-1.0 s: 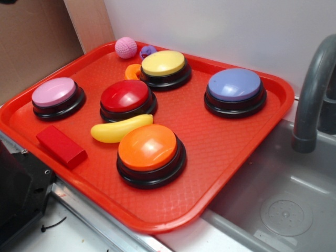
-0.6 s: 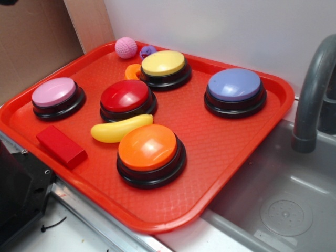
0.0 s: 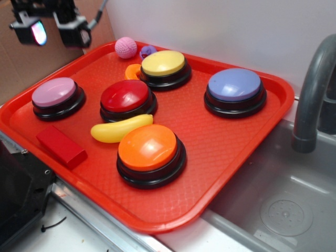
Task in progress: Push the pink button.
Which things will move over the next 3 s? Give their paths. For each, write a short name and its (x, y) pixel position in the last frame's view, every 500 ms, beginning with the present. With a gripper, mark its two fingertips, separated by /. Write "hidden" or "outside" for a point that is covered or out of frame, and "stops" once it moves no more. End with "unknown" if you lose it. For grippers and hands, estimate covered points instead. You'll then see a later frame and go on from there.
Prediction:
robot's right gripper: (41, 41)/(77, 43) (42, 81)/(77, 82) (45, 84)/(78, 86) (49, 84)/(82, 87) (45, 81)/(78, 84) (45, 69)/(77, 72) (35, 58)/(69, 61)

